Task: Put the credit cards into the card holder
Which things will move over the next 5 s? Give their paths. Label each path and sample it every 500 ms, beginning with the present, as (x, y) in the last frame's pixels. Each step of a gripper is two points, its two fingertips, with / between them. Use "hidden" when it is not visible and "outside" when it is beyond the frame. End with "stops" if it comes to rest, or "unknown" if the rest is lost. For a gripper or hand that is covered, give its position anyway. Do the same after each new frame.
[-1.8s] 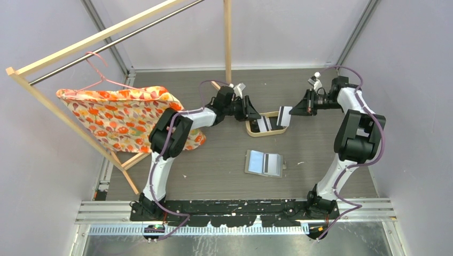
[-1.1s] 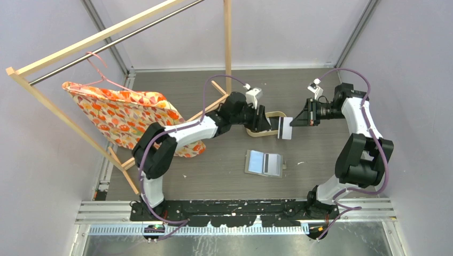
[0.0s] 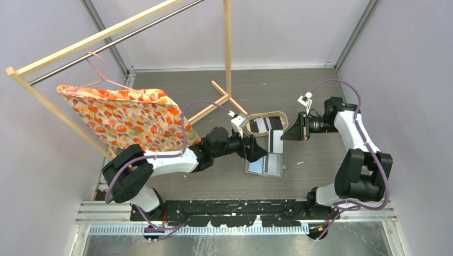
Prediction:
white card with black stripe: (276, 141) (273, 143) (272, 142) (271, 139) (274, 143) (275, 150) (275, 152) (274, 153) (271, 150) stops
robot's left gripper: (255, 142)/(267, 152) (265, 144)/(269, 146) (269, 143)/(269, 143) (269, 142)/(269, 142) (255, 143)/(262, 146) (241, 159)/(252, 160) (244, 163)/(254, 162) (249, 163)/(253, 163) (254, 162)/(254, 162) (255, 159)/(255, 158) (254, 157)/(259, 155)
robot's right gripper: (281, 137)/(281, 137) (278, 139)/(278, 139) (277, 141)/(278, 139) (275, 142)/(275, 142) (279, 145)/(279, 145) (280, 152)/(280, 152) (279, 154)/(279, 154) (278, 154)/(278, 154) (277, 154)/(277, 154) (272, 147)/(272, 147) (279, 152)/(279, 152)

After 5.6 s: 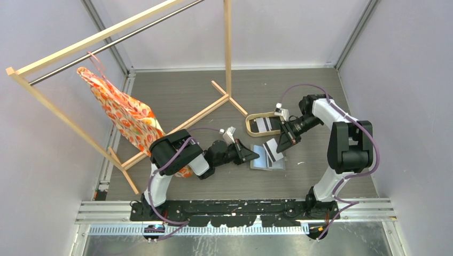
white card with black stripe: (273, 150) (271, 144) (267, 142) (261, 145) (260, 148) (260, 147) (259, 148) (259, 147) (257, 148) (254, 153) (253, 156)
card holder with clear blue sleeves: (268, 158) (264, 152) (261, 148) (256, 148) (253, 147) (252, 147) (251, 151) (251, 155) (250, 159) stops
robot's left gripper: (258, 155)/(258, 155) (258, 150)/(259, 150) (255, 143)/(255, 143) (249, 145)/(249, 144) (246, 143)/(246, 142) (247, 143)/(247, 143) (246, 147)/(246, 147) (240, 156)/(240, 156) (238, 159)/(244, 155) (231, 163)/(235, 162) (234, 163)/(236, 162)
robot's right gripper: (277, 152)/(277, 152) (274, 145)/(274, 145) (273, 142)/(273, 142) (267, 145)/(267, 145) (264, 149)/(264, 149) (264, 148)/(264, 148) (262, 150)/(262, 150) (264, 154)/(264, 154) (261, 151)/(261, 151) (258, 155)/(258, 155) (257, 157)/(257, 157)

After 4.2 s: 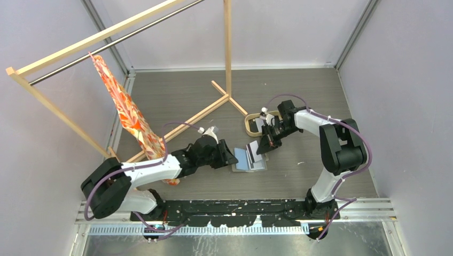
white card with black stripe: (254, 152) (254, 155) (253, 157) (253, 157) (254, 157) (254, 157) (253, 159) (252, 159) (250, 158) (248, 159) (247, 159)
robot's right gripper: (258, 153)/(258, 153) (258, 156)/(258, 156) (256, 158)/(256, 158) (255, 159)/(255, 159) (256, 158)/(256, 158) (256, 159)/(256, 159) (254, 163)/(254, 163) (254, 160)/(254, 160) (253, 160)/(253, 160) (249, 161)/(251, 161) (246, 163)/(251, 161)

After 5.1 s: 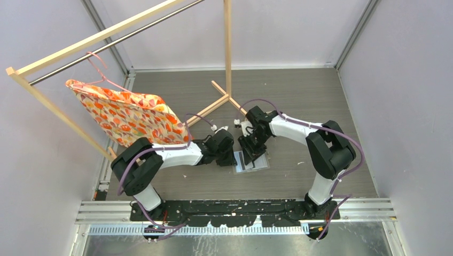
robot's left gripper: (235, 165)/(237, 164) (236, 166)/(238, 165) (238, 167)/(239, 166) (239, 168)/(241, 168) (239, 169)/(241, 168) (239, 169)/(242, 168) (243, 168)/(247, 168) (241, 160)/(247, 163) (228, 156)/(244, 161) (236, 164)/(244, 164) (238, 163)/(243, 163)
robot's right gripper: (246, 164)/(251, 162) (246, 169)/(254, 161) (250, 167)/(258, 161) (254, 157)/(254, 157) (253, 158)/(253, 158) (251, 161)/(251, 161) (259, 150)/(259, 150) (267, 150)/(267, 148) (256, 158)/(256, 158) (252, 160)/(252, 160) (251, 162)/(251, 162)

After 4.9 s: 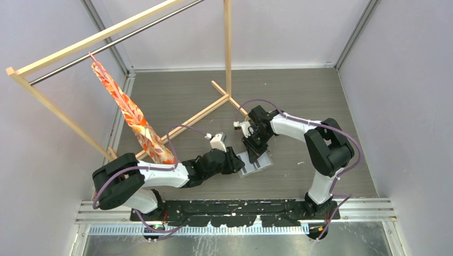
white card with black stripe: (246, 163) (246, 163) (246, 163) (246, 163) (246, 163) (246, 163) (248, 163) (253, 161) (257, 161) stops
robot's left gripper: (238, 163)/(243, 163) (237, 163)/(243, 162) (237, 163)/(243, 161) (234, 159)/(240, 157) (235, 161)/(241, 159) (238, 160)/(242, 159) (242, 160)/(243, 160) (250, 157)/(250, 157) (252, 158)/(252, 158) (254, 157)/(255, 156) (256, 156)/(258, 155)
robot's right gripper: (251, 162)/(251, 162) (251, 162)/(251, 162) (251, 162)/(251, 162) (251, 162)/(251, 162) (251, 162)/(251, 162) (251, 162)/(251, 162) (253, 157)/(254, 156) (256, 152)/(257, 151) (256, 151)/(259, 149) (257, 152)/(260, 151) (260, 152)/(264, 151)

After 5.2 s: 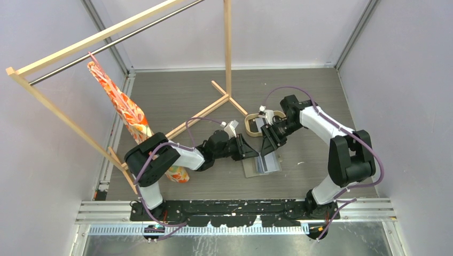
robot's right gripper: (261, 155)/(266, 152) (259, 162)/(264, 158) (257, 164)/(263, 158) (259, 164)/(265, 158) (260, 163)/(266, 158) (260, 163)/(266, 158) (260, 162)/(265, 158) (259, 162)/(265, 158) (257, 164)/(264, 159) (261, 161)/(266, 158) (263, 159)/(266, 157)

